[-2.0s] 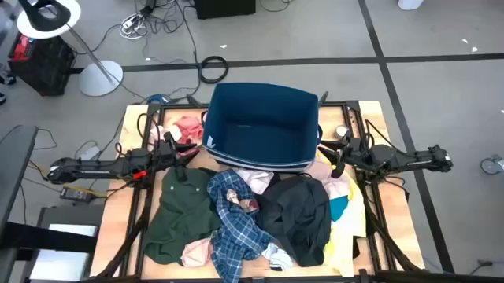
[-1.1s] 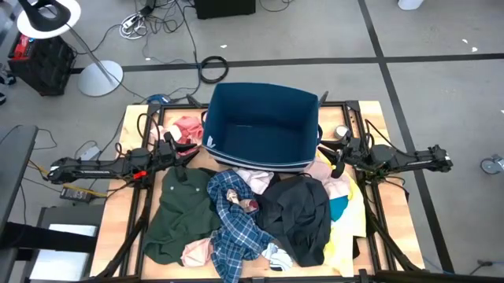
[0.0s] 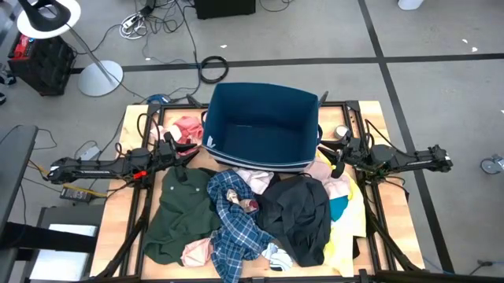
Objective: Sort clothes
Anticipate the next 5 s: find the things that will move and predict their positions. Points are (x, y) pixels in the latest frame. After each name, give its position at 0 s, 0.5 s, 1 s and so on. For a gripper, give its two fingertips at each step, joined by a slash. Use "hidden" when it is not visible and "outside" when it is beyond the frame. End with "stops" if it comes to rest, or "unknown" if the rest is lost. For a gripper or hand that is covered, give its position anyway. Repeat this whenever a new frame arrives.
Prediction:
robot's right gripper: (318, 147)/(320, 142) (318, 147)/(320, 142) (318, 147)/(320, 142) (318, 147)/(320, 142) (318, 147)/(320, 142) (318, 147)/(320, 142) (327, 140)/(330, 135) (329, 151)/(332, 147) (324, 177)/(325, 174) (320, 192)/(322, 189) (302, 199)/(304, 188)

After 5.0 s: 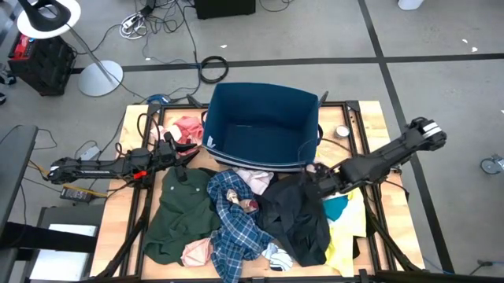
black garment: (296, 215) (293, 216) (292, 203) (288, 183) (284, 149) (278, 113) (262, 110) (258, 121) (262, 127) (264, 131) (265, 131)
robot's right gripper: (302, 199)/(304, 188) (298, 197)/(298, 196) (291, 178)/(291, 178) (283, 147)/(283, 147) (285, 89)/(285, 89) (280, 50)/(280, 50) (251, 64)/(251, 64) (257, 89)/(258, 89) (261, 103)/(263, 100) (257, 102)/(262, 97) (260, 100)/(265, 94)

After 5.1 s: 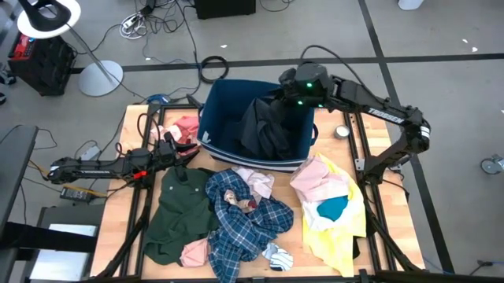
robot's left gripper: (197, 145)/(199, 151) (197, 145)/(199, 151) (197, 145)/(199, 151) (197, 145)/(199, 150) (198, 150)/(199, 156) (195, 156)/(196, 163) (188, 168)/(190, 174) (186, 174)/(188, 180) (191, 185)/(192, 189) (193, 189)/(193, 190) (191, 177)/(191, 177)
robot's right gripper: (264, 100)/(268, 94) (290, 126)/(294, 118) (308, 156)/(312, 147) (316, 184)/(320, 177) (319, 186)/(323, 179) (317, 189)/(321, 182) (317, 196)/(321, 190) stops

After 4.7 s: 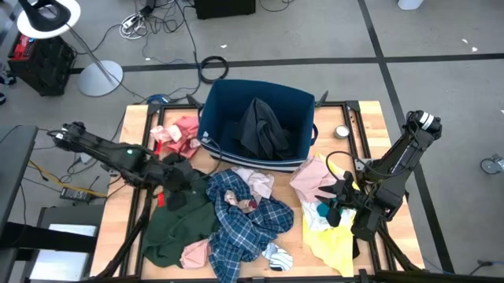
dark green shirt: (180, 217) (185, 208) (193, 192) (216, 161) (237, 134) (245, 118) (250, 111) (247, 128) (248, 136) stops
robot's left gripper: (192, 186)/(192, 186) (191, 171)/(191, 171) (192, 155)/(192, 155) (211, 126)/(211, 126) (236, 80)/(236, 80) (234, 18)/(234, 18) (255, 66)/(255, 66) (257, 111)/(257, 111) (263, 127)/(263, 128) (265, 125)/(267, 130) (264, 117)/(265, 124)

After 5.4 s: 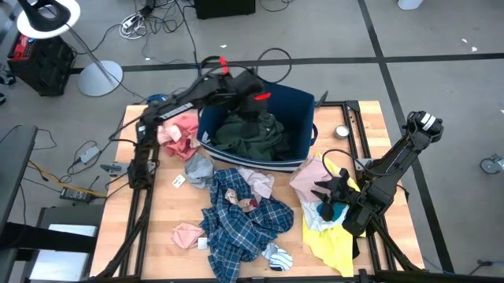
blue fabric basket: (257, 124) (255, 120) (254, 116) (253, 112) stops
black garment: (266, 137) (265, 132) (264, 127) (263, 122) stops
dark green shirt: (248, 136) (247, 130) (246, 124) (246, 119) stops
robot's left gripper: (258, 115)/(259, 122) (242, 135)/(242, 143) (232, 168)/(231, 177) (208, 174)/(209, 181) stops
robot's right gripper: (311, 190)/(315, 183) (293, 179)/(296, 172) (289, 159)/(292, 154) (288, 152)/(291, 148) (301, 174)/(303, 169) (324, 187)/(326, 183) (321, 191)/(322, 188) (318, 186)/(318, 186) (314, 187)/(315, 184) (309, 197)/(310, 190) (307, 192)/(308, 191)

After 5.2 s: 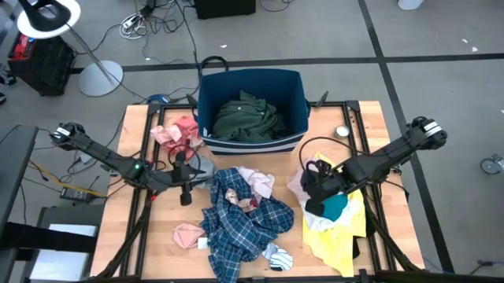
light pink garment: (317, 180) (317, 180) (316, 180) (316, 180) (310, 176) (296, 167) (279, 139) (266, 108) (263, 91) (266, 94) (266, 101)
robot's right gripper: (304, 190)/(304, 190) (306, 187)/(307, 184) (304, 182)/(304, 182) (299, 186)/(301, 180) (299, 187)/(299, 186) (284, 163)/(284, 163) (271, 113)/(271, 113) (268, 70)/(268, 70) (259, 50)/(259, 50) (258, 78)/(261, 74) (278, 98)/(282, 93)

